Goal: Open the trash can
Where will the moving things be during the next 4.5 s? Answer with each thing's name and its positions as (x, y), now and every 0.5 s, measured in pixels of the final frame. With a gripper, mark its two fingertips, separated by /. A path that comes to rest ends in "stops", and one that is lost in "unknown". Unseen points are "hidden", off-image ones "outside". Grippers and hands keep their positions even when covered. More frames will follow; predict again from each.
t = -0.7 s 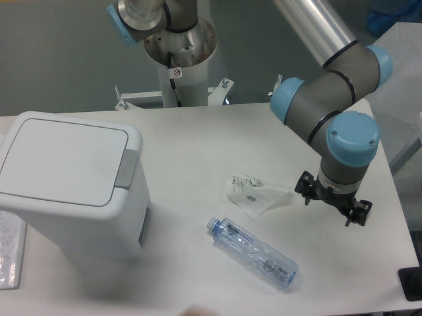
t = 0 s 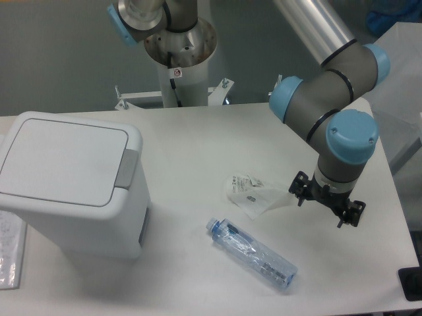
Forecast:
white trash can lid: (63, 162) (63, 162) (63, 162) (63, 162) (63, 162) (63, 162) (40, 144) (18, 132) (9, 132) (9, 132)
gripper: (342, 224)/(305, 204) (325, 227)/(285, 212) (292, 224)/(248, 214) (242, 209)/(193, 195) (182, 192)/(134, 174) (178, 190)/(131, 173) (178, 191)/(132, 174) (177, 189)/(131, 172) (225, 196)/(176, 185) (314, 226)/(268, 217)

